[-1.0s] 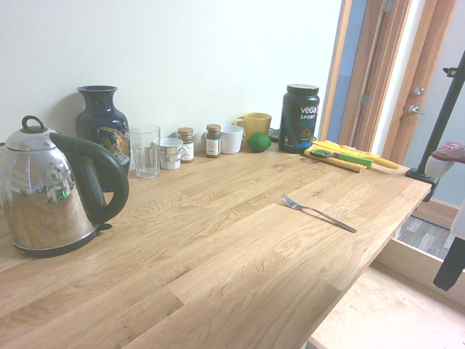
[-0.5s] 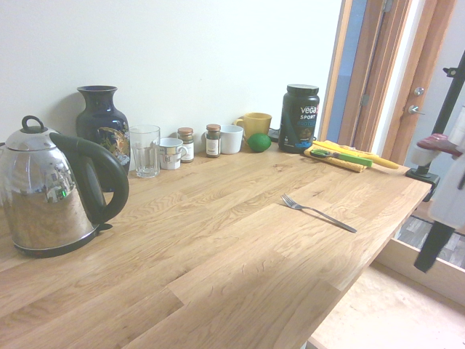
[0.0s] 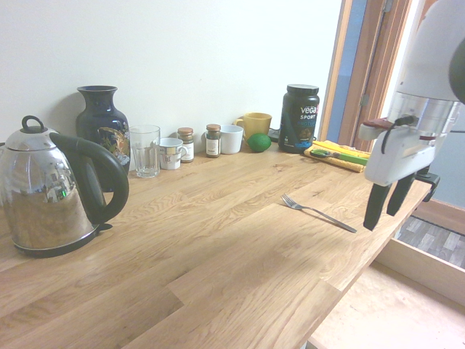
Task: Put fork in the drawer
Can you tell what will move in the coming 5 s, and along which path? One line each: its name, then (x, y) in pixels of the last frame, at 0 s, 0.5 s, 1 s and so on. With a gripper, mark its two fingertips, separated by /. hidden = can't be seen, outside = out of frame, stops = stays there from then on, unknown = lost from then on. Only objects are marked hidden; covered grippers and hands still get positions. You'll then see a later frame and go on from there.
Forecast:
silver metal fork: (318, 212) (318, 212) (318, 212) (318, 212) (318, 212) (318, 212) (318, 212) (319, 210) (322, 204) (324, 199) (341, 194)
white robot gripper with black fingers: (368, 229)/(391, 214) (339, 211)/(363, 200) (324, 212)/(348, 201) (312, 217)/(336, 207) (302, 217)/(325, 206) (300, 215)/(320, 206) (304, 216)/(316, 209) (307, 213)/(314, 210) (311, 207)/(317, 204) (315, 201)/(319, 199) (331, 196)/(335, 194)

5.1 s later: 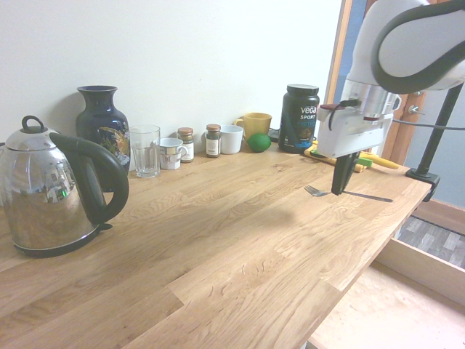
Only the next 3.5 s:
silver metal fork: (347, 193) (410, 217) (459, 265) (461, 297) (449, 334) (427, 347) (417, 345) (412, 347)
white robot gripper with black fingers: (336, 195)/(340, 193) (397, 220)/(402, 217) (462, 268)/(464, 265) outside (448, 338)/(453, 335) (427, 348)/(432, 348) (416, 348)/(422, 348) (407, 348)/(420, 347)

